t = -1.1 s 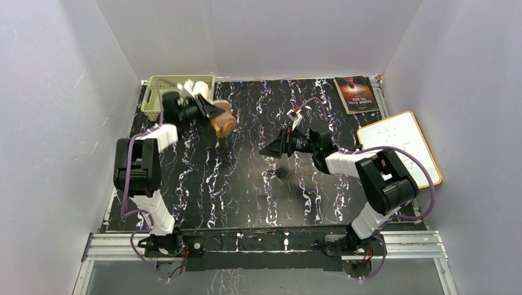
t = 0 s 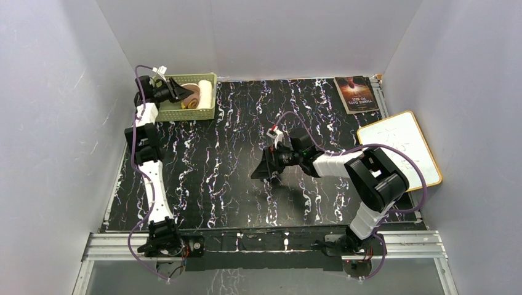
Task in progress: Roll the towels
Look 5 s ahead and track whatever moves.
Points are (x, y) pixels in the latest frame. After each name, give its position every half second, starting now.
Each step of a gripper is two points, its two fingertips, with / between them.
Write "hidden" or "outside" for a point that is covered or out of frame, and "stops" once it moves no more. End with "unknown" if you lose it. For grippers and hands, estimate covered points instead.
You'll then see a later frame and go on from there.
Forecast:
robot's left gripper: (192, 94)/(194, 93) (177, 94)/(189, 90) (170, 89)/(184, 86) (166, 104)/(179, 100) (176, 104)/(184, 101) (181, 97)/(196, 92) (177, 96)/(195, 90) (168, 73)/(190, 70) (172, 118)/(194, 115) (177, 132)/(197, 126) (177, 128)/(197, 124)
robot's right gripper: (251, 176)/(260, 171) (248, 179)/(257, 173) (247, 182)/(256, 176) (246, 184)/(255, 176) (248, 185)/(257, 178) (248, 185)/(257, 177) (249, 186)/(259, 178) (251, 147)/(271, 143) (278, 127)/(303, 126) (292, 131)/(318, 132) (291, 132)/(317, 133)

